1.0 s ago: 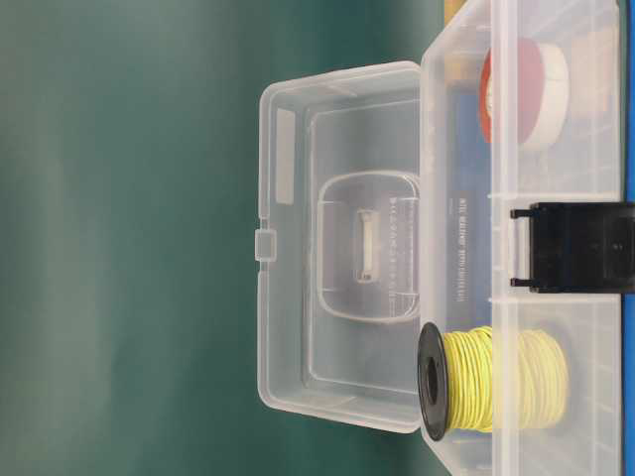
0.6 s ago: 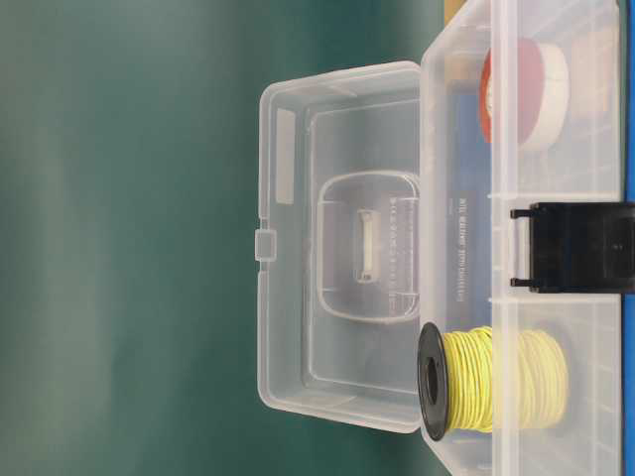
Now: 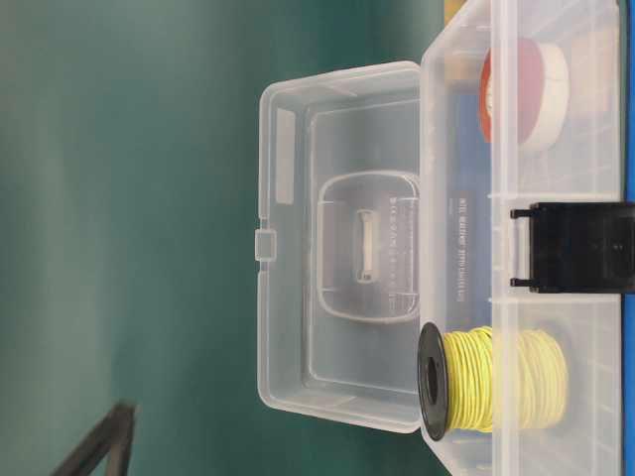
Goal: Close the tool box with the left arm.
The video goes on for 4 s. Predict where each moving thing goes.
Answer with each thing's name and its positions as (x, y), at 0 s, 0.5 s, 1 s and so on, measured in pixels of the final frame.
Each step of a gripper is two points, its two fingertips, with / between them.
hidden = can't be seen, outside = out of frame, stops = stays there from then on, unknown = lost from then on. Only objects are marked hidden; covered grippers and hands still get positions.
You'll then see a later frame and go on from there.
translucent plastic toolbox lid: (339, 247) (339, 247) (339, 247) (332, 247) (324, 247) (313, 247) (356, 244) (399, 242) (427, 240)
black robot gripper: (136, 406)/(124, 402) (220, 321)/(211, 314) (283, 310)/(276, 304) (272, 311)/(265, 303) (256, 314)/(249, 305) (226, 325)/(218, 314) (201, 377)/(192, 367) (175, 430)/(167, 422) (160, 463)/(151, 455)

